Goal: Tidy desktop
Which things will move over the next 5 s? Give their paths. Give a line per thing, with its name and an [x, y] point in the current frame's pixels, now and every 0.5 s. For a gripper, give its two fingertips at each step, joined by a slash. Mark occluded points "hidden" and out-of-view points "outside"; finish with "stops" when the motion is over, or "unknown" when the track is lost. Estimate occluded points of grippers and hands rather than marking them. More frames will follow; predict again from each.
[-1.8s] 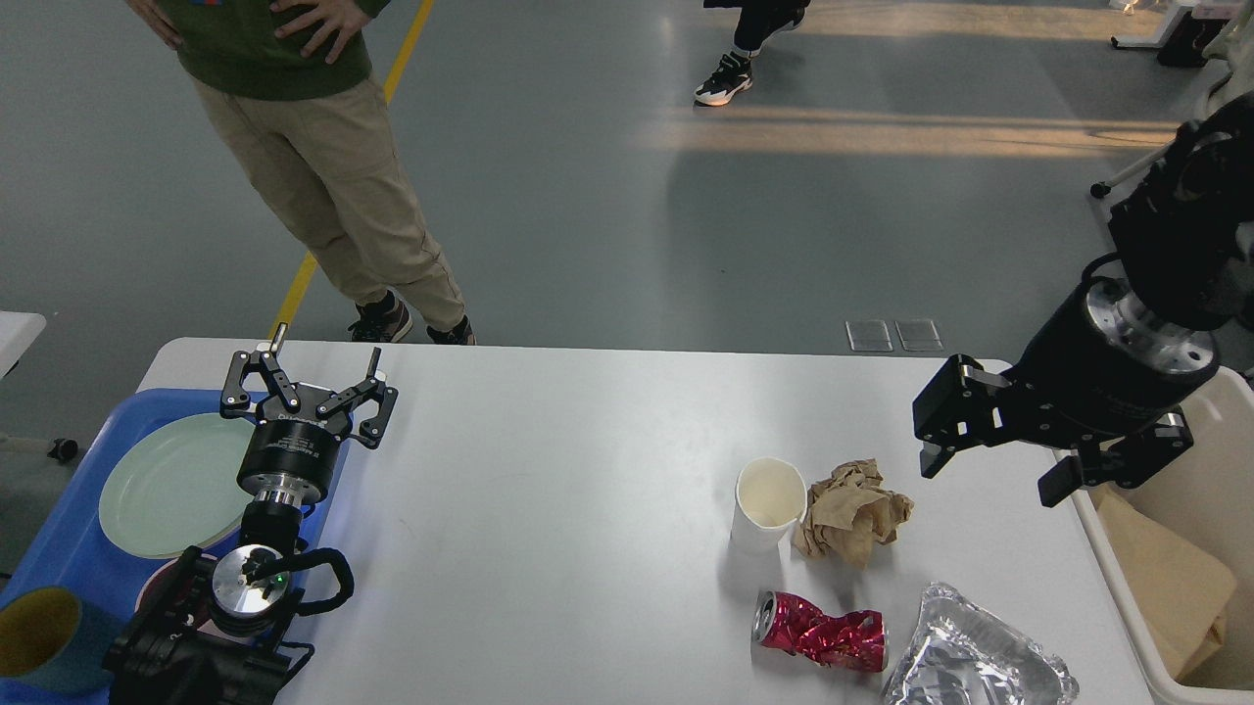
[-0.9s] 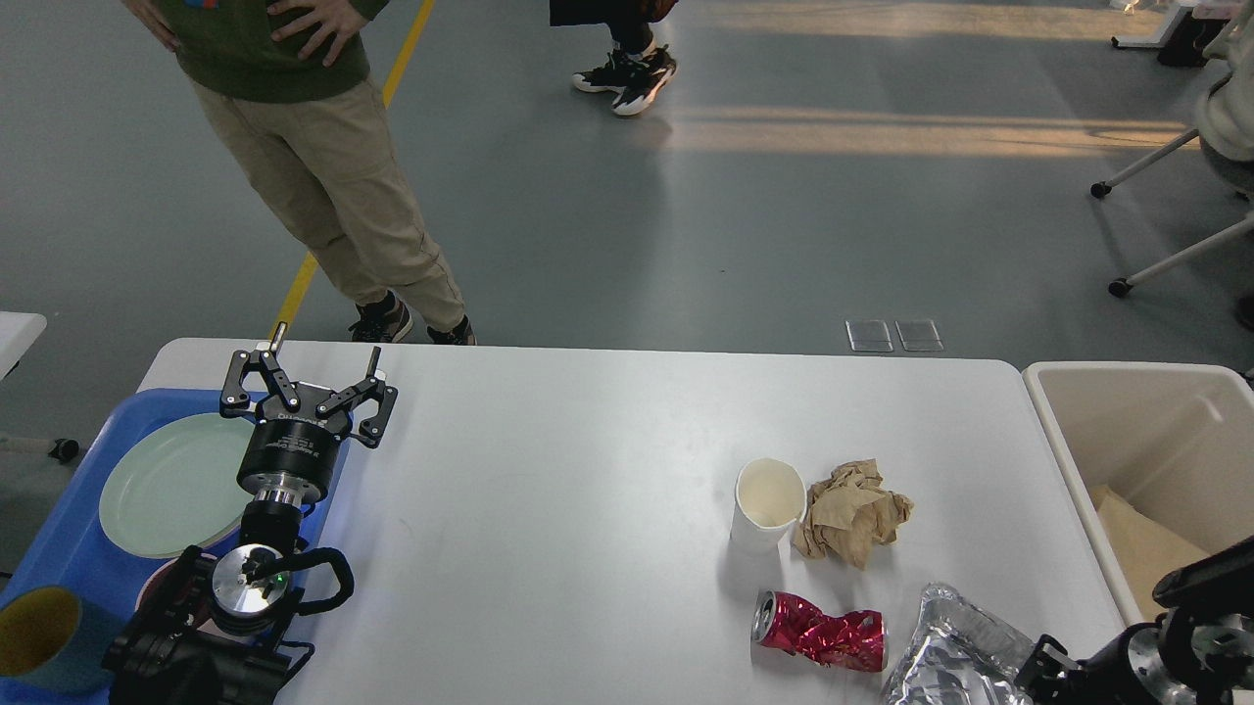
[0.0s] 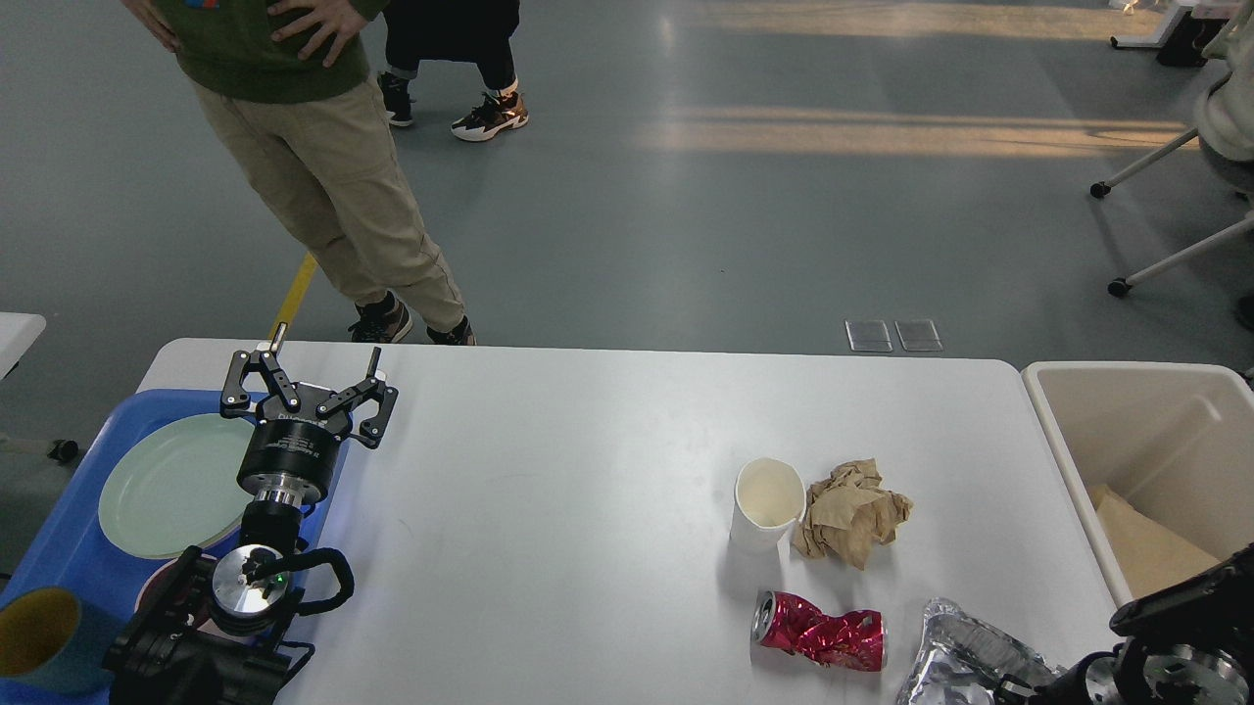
aluminum foil tray: [976, 674] [1034, 583] [1130, 496] [1214, 464] [1221, 509] [1204, 552] [1197, 578] [1197, 590] [1197, 603] stops
robot's right gripper: outside [1061, 659]/[1061, 659] [1188, 508]/[1188, 508] outside outside outside [1218, 573]/outside [1152, 450]/[1245, 497] [960, 429]/[1069, 450] [876, 420]/[985, 435] [832, 416]/[918, 441]

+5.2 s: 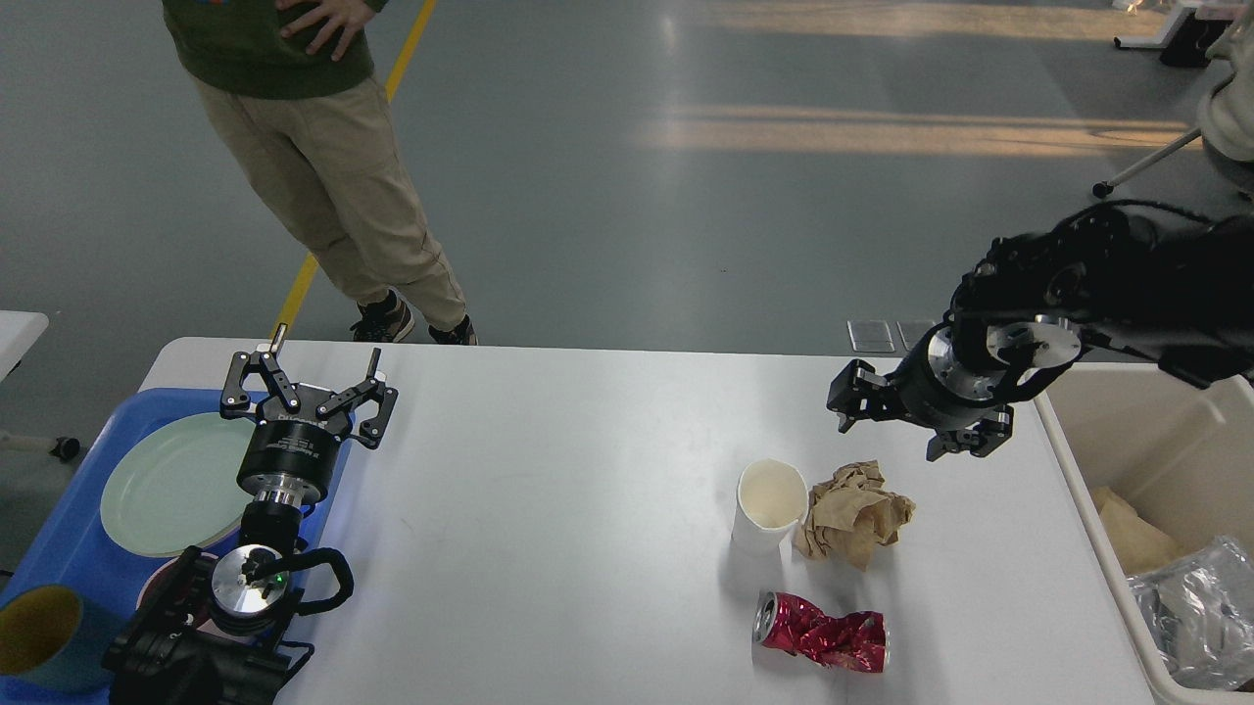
crumpled brown paper: [852, 513] [844, 519] [860, 526] [888, 523] [935, 506] [1002, 532] [1187, 533] [1209, 590] [1197, 615] [1202, 623] [1205, 627]
robot's right gripper: [843, 426]/[921, 451] [832, 480]/[902, 508] [848, 533]/[859, 538] [865, 541]/[865, 541] [928, 491]/[928, 491] [988, 513]/[988, 513] [1221, 504]/[1221, 504] [1226, 580]/[1226, 580] [1166, 574]/outside [1197, 545]/outside [1022, 446]/[1120, 468]

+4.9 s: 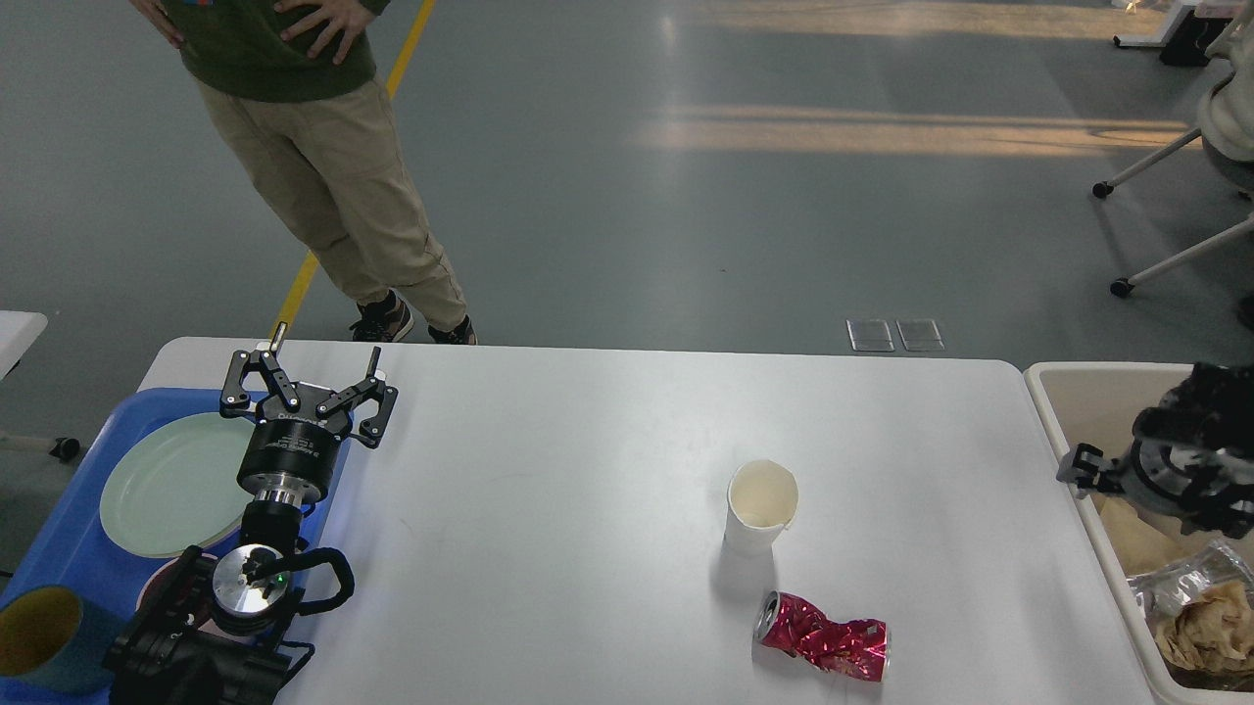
white paper cup: [758, 505] [758, 505] [758, 505] [758, 505] [758, 505] [761, 509] [765, 510] [862, 478] [999, 454] [1232, 464] [1200, 576]
robot's right gripper: [1079, 486]/[1175, 518] [912, 436]/[1020, 445] [888, 456]/[1004, 457] [846, 443]/[946, 458] [781, 489]/[859, 516] [786, 533]/[786, 533] [786, 531]/[786, 531] [873, 503]/[873, 503] [1019, 474]/[1019, 474] outside [1252, 605]/[1252, 605]

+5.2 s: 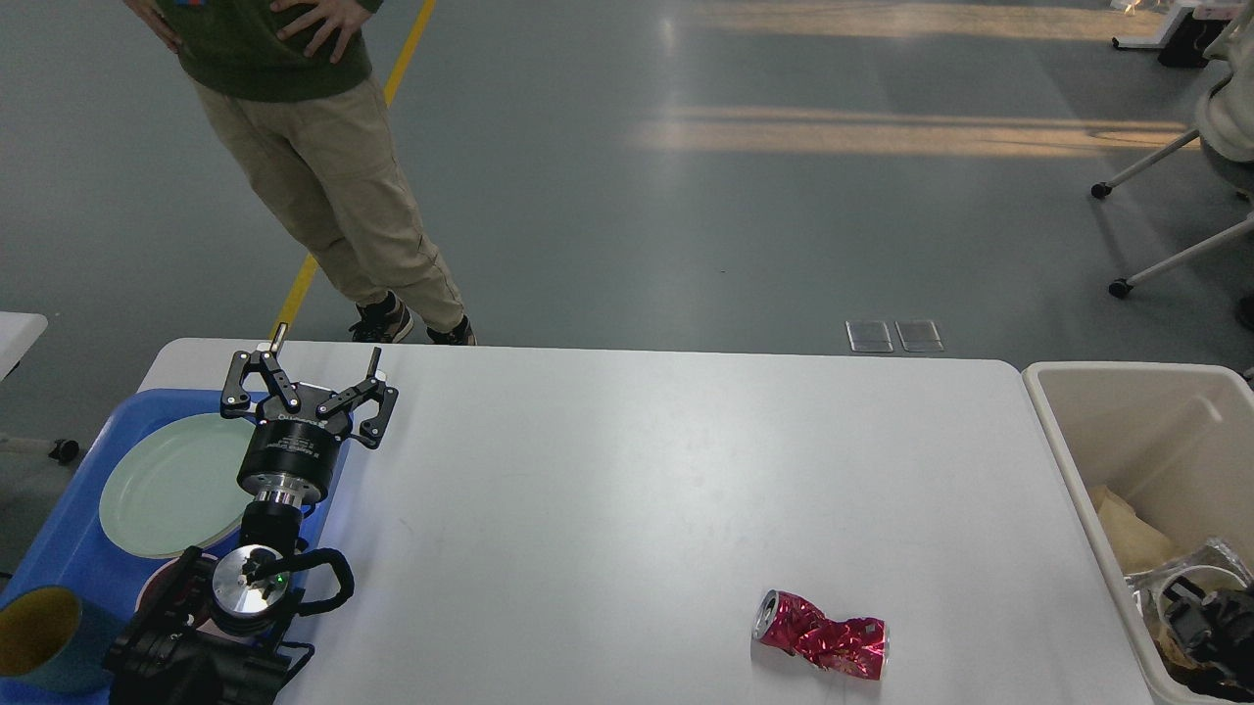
white paper cup: [1197, 607] [1184, 619] [1170, 632] [1179, 645] [1182, 652] stops
crushed red can: [821, 636] [821, 636] [821, 636] [821, 636] [821, 636] [821, 636] [821, 636] [821, 637] [819, 638] [857, 611] [939, 552]
robot's right gripper: [1235, 630]/[1235, 630] [1211, 598]/outside [1194, 537]/outside [1013, 441]/[1116, 467] [880, 479]/[994, 481] [838, 514]/[915, 494] [826, 653]/[868, 585] [796, 683]/[833, 616] [806, 662]/[834, 616] [821, 646]/[821, 646] [827, 568]/[827, 568]

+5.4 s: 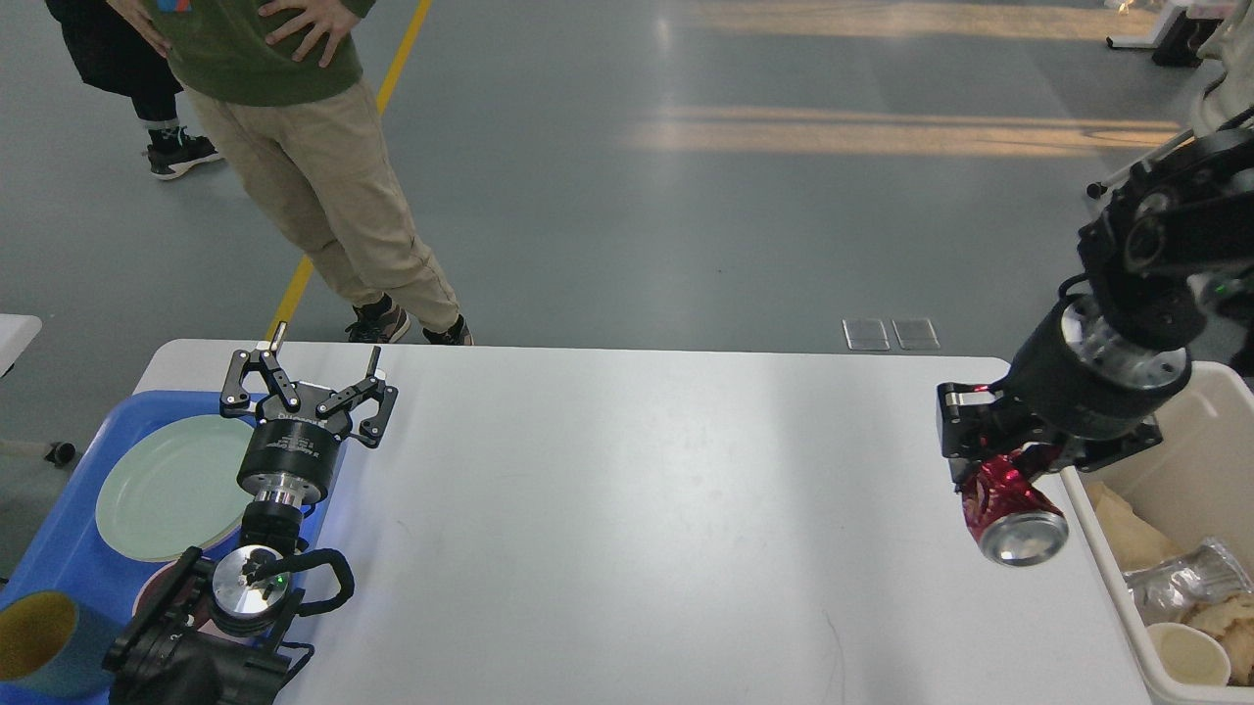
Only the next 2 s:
crushed red can: [1011, 499] [1184, 490] [1242, 532] [1227, 586] [1190, 578]
robot's right gripper: [969, 477]/[969, 477] [1157, 457]/[1157, 457] outside [1241, 553]/outside [1220, 551]/outside

